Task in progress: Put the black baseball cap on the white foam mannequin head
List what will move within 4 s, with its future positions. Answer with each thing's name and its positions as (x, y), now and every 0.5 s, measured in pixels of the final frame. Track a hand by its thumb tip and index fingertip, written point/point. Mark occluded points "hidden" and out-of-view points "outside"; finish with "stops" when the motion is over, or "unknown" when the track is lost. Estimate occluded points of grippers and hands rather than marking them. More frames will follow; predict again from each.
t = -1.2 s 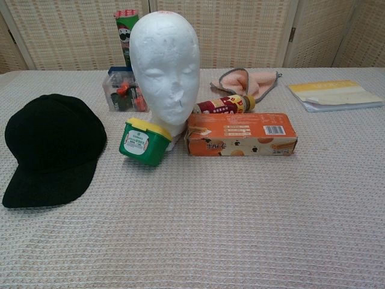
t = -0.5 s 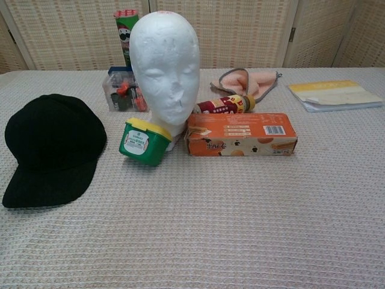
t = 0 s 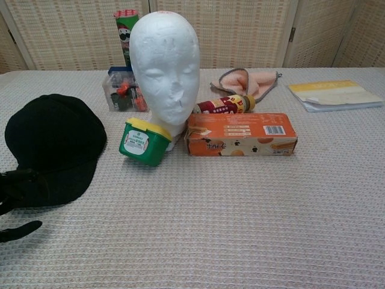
black baseball cap: (54, 149) (54, 149) (54, 149) (55, 148) (54, 124) (45, 46) (91, 6) (158, 19) (168, 44)
five-fingered robot hand: (41, 223)/(36, 175) (55, 208)/(62, 177) (50, 210)/(58, 180) (36, 199)/(45, 179) (24, 161)/(24, 143) (14, 69)/(13, 50) outside (132, 44)/(128, 29) (121, 91)/(99, 76)

